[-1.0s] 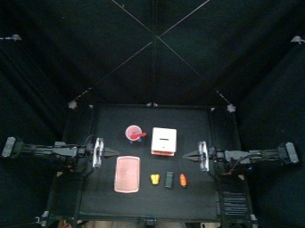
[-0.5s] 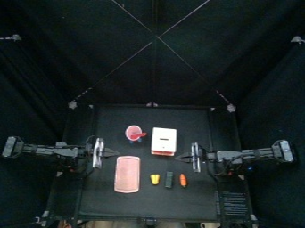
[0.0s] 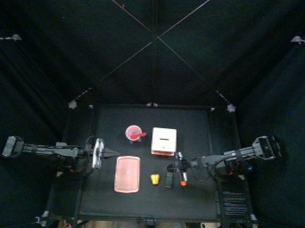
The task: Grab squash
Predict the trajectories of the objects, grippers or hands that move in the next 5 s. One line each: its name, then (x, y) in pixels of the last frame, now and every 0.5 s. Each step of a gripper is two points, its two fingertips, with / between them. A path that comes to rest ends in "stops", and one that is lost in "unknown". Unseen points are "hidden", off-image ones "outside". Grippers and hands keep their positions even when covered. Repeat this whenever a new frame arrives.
robot's right gripper: (166, 171)/(166, 171) (158, 174)/(158, 174) (156, 180)/(156, 180) (154, 177)/(154, 177) (154, 171)/(154, 171) (152, 181)/(153, 176) (155, 185)/(156, 173) (154, 186)/(155, 175) (154, 185)/(155, 174) stops

